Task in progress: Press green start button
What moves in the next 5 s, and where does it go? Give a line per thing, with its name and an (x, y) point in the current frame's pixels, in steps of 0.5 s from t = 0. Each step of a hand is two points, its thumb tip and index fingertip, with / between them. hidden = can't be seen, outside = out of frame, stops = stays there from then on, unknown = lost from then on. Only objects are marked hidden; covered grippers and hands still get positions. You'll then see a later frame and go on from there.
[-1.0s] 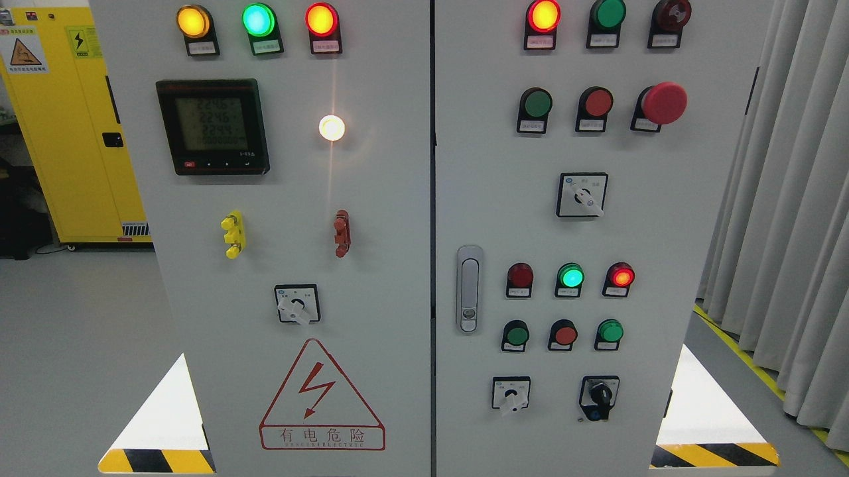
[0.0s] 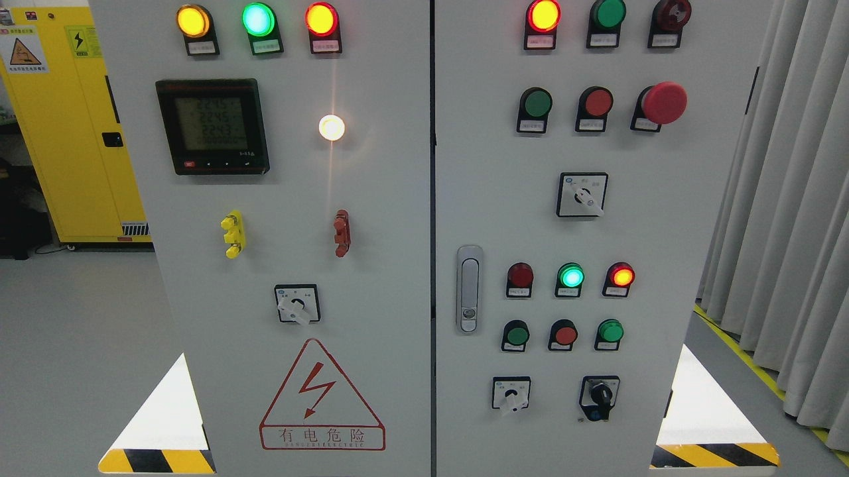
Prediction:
right robot hand: outside outside outside outside (554, 476)/(549, 461) (549, 469)/(542, 438) (539, 456)/(530, 400) (530, 443)/(518, 361) (527, 433)/(517, 349) (526, 424)/(518, 343) (525, 416)/(519, 338)

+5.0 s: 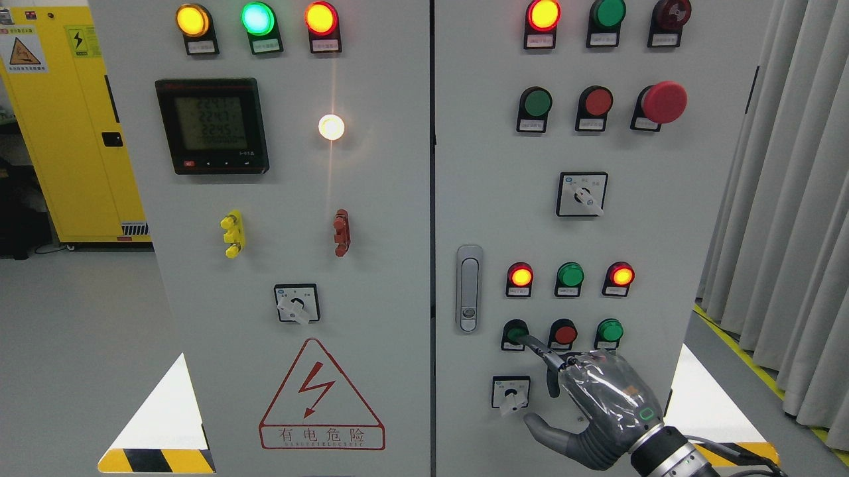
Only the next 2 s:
right robot hand: (525, 416)/(519, 338) (525, 415)/(520, 338) (525, 425)/(521, 343) (528, 447)/(532, 358) (537, 466)/(541, 372)

